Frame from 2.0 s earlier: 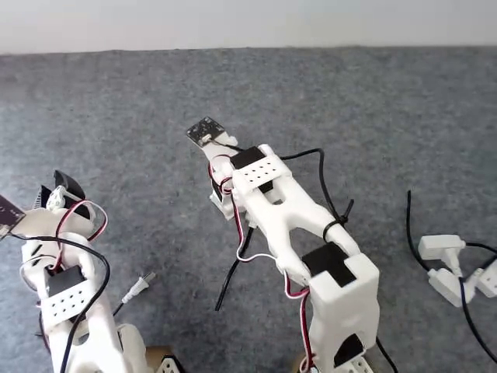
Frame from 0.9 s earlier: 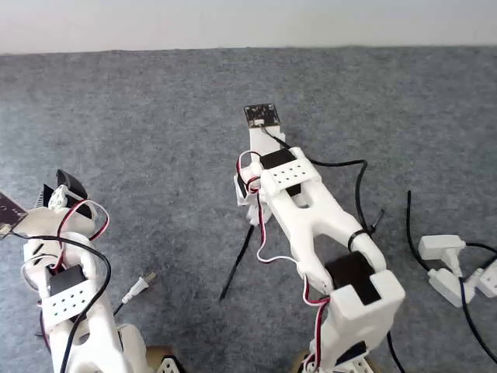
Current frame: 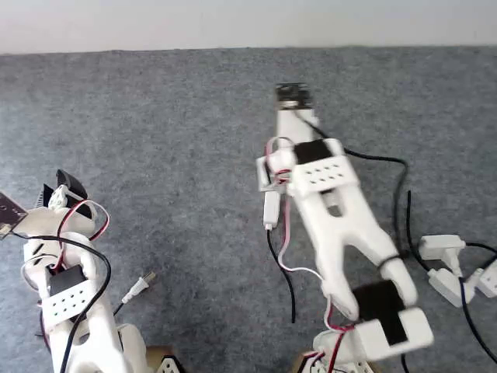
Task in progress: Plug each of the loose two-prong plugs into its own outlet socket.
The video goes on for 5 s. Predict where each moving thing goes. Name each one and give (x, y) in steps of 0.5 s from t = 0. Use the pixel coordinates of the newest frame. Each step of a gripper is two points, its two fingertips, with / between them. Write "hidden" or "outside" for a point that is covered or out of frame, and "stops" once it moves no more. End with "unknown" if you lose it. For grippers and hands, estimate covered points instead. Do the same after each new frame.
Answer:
white outlet socket with black cord: (271, 211) (271, 211) (259, 213) (251, 216) (251, 216) (251, 216) hidden (253, 226) (252, 238) stops
right gripper: (282, 196)/(300, 194) (280, 205)/(299, 204) (269, 210)/(288, 207) (258, 213)/(277, 206) (246, 215)/(268, 204) (241, 222)/(263, 208) (241, 224)/(263, 213) (238, 224)/(265, 219) (235, 235)/(264, 233) (235, 234)/(265, 231) (234, 229)/(266, 223)

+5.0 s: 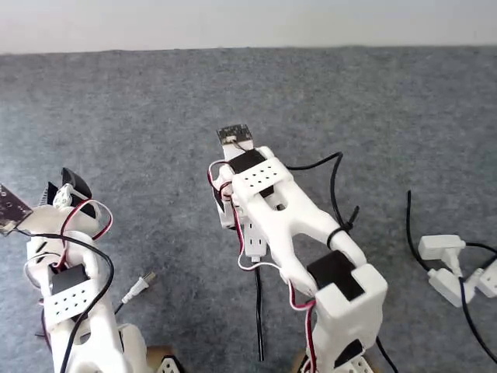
white two-prong plug with black cord: (136, 290) (136, 290) (136, 290) (136, 290) (136, 290) hidden hidden hidden hidden (338, 289) (336, 306)
left gripper: (49, 181)/(64, 167) (70, 208)/(89, 197) (99, 250)/(124, 248) (115, 277)/(141, 289) (138, 271)/(158, 287) (179, 242)/(196, 254) (220, 214)/(234, 222) (265, 223)/(274, 231) (313, 256)/(315, 268) (333, 269)/(338, 288) (311, 252)/(331, 283)
right gripper: (234, 229)/(266, 223) (249, 223)/(279, 214) (270, 220)/(297, 209) (278, 215)/(305, 206) (290, 214)/(317, 206) (320, 210)/(347, 207) (349, 207)/(377, 207) (378, 205)/(405, 211) (406, 205)/(431, 217) (410, 215)/(434, 225) (377, 241)/(402, 237)

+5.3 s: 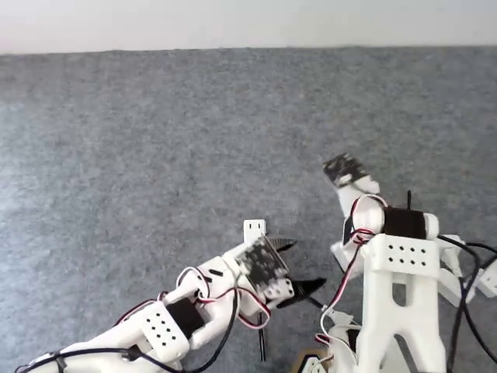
white two-prong plug with black cord: (335, 315) (335, 315) (335, 315) (335, 315) (335, 315) (335, 315) (334, 286) (339, 287) (346, 291) stops
left gripper: (297, 242)/(327, 280) (250, 212)/(287, 237) (182, 209)/(228, 216) (122, 221)/(163, 209) (124, 219)/(164, 208) stops
right gripper: (357, 257)/(382, 244) (353, 297)/(368, 274) (342, 313)/(360, 292) (330, 323)/(345, 301) (322, 316)/(333, 297) (318, 310)/(325, 300) (325, 287)/(333, 276) (328, 286)/(336, 275) (336, 291)/(344, 280) (338, 293)/(346, 281) (339, 295)/(347, 284)

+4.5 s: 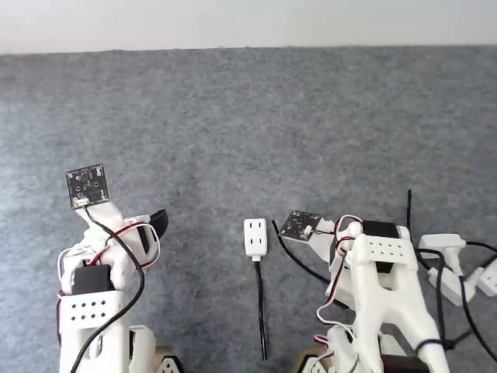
white two-prong plug with black cord: (346, 291) (347, 294) (349, 295) (346, 228) (317, 219) (315, 224) (321, 223) (319, 224) stops
right gripper: (338, 293)/(346, 281) (339, 295)/(347, 284) (342, 297)/(350, 285) (339, 218)/(352, 215) (311, 209)/(325, 209) (310, 216)/(323, 215) (312, 214)/(327, 211) (311, 216)/(326, 213) stops

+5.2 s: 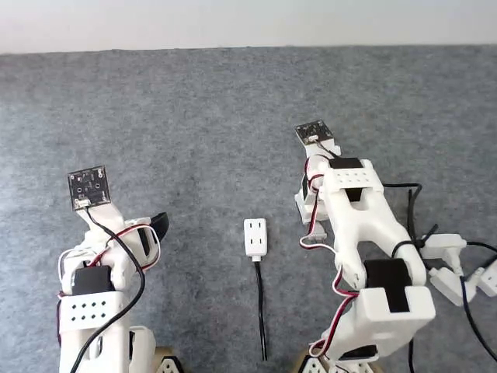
white two-prong plug with black cord: (316, 225) (315, 225) (312, 226) (312, 231) (287, 232) (274, 239) (265, 248) (259, 251) (257, 247) stops
left gripper: (126, 221)/(165, 212) (127, 222)/(166, 213) (127, 222)/(166, 213) (127, 222)/(166, 213) (130, 216)/(172, 208) (150, 204)/(191, 200) (173, 192)/(214, 192) (190, 181)/(230, 187) (197, 172)/(237, 188) (203, 169)/(241, 189) (205, 172)/(242, 190)
right gripper: (310, 218)/(325, 214) (306, 220)/(322, 214) (303, 220)/(318, 214) (302, 224)/(317, 218) (277, 225)/(289, 218) (263, 232)/(275, 224) (254, 240)/(266, 232) (248, 244)/(260, 236) (247, 241)/(259, 232) stops

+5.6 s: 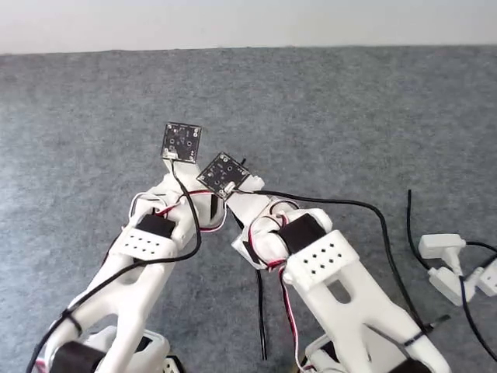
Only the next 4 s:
white two-prong plug with black cord: (256, 246) (260, 235) (262, 219) (260, 213) (258, 216) (257, 217) (255, 221) (247, 237) (239, 251)
left gripper: (207, 176)/(244, 191) (190, 175)/(230, 184) (159, 170)/(200, 169) (146, 166)/(186, 163) (144, 165)/(185, 162) (144, 166)/(185, 162) (144, 166)/(185, 163) (153, 170)/(193, 168) (185, 176)/(223, 182)
right gripper: (246, 242)/(258, 232) (251, 231)/(264, 223) (254, 215)/(267, 210) (252, 210)/(266, 205) (251, 213)/(265, 208) (250, 217)/(267, 211) (247, 221)/(268, 214) (235, 232)/(256, 222) (222, 246)/(238, 230)

